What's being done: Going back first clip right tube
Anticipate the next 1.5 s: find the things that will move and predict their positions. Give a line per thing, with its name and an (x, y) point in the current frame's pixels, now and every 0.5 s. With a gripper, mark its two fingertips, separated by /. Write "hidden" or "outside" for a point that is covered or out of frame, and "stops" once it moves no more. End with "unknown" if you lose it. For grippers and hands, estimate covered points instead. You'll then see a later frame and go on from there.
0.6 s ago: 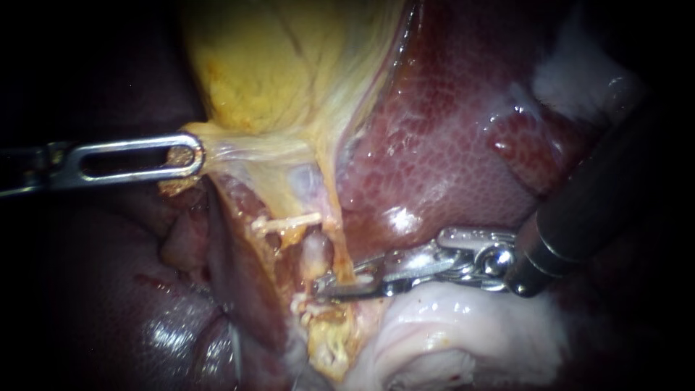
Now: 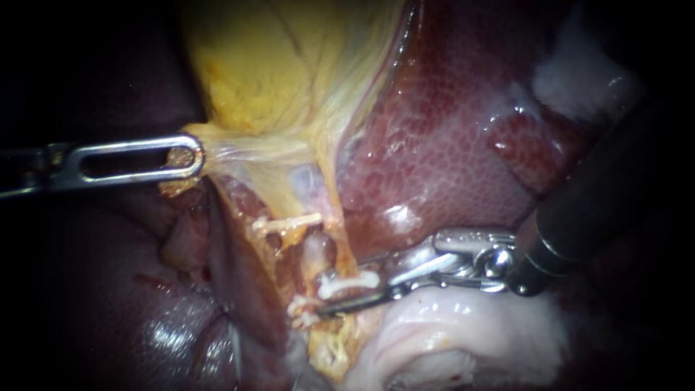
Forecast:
yellow gallbladder: (289, 83) (289, 83) (301, 85) (314, 86)
left gripper: (203, 154)/(200, 161) (202, 155)/(199, 162) (241, 175)/(238, 182) (281, 195)/(277, 201)
right gripper: (323, 275)/(320, 313) (346, 242)/(343, 295) (385, 216)/(387, 275) (424, 189)/(430, 255)

